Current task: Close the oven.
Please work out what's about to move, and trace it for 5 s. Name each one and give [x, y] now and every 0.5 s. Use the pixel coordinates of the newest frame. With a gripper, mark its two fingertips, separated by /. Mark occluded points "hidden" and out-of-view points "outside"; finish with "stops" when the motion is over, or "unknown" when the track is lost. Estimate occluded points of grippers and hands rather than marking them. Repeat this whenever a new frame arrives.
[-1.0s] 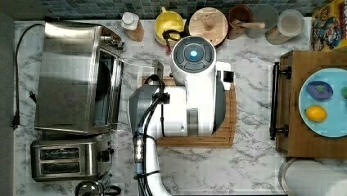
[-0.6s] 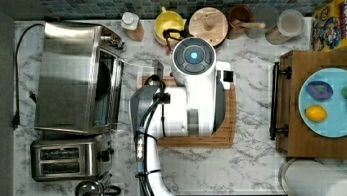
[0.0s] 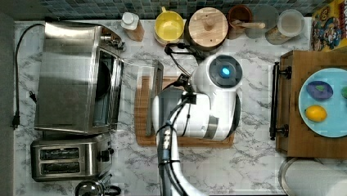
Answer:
glass toaster oven door: [138, 97] [138, 97] [138, 97] [138, 97] [138, 97] [138, 97] [138, 97] [138, 97] [137, 96] [131, 94] [127, 93]
gripper: [198, 89]/[193, 86] [197, 94]/[193, 92] [195, 98]/[192, 96] [190, 103]/[187, 101] [177, 102]/[174, 100] [166, 101]/[162, 100] [165, 101]/[162, 100] [164, 103]/[161, 102] [161, 102]/[158, 101] [149, 99]/[145, 99] [139, 97]/[135, 97]

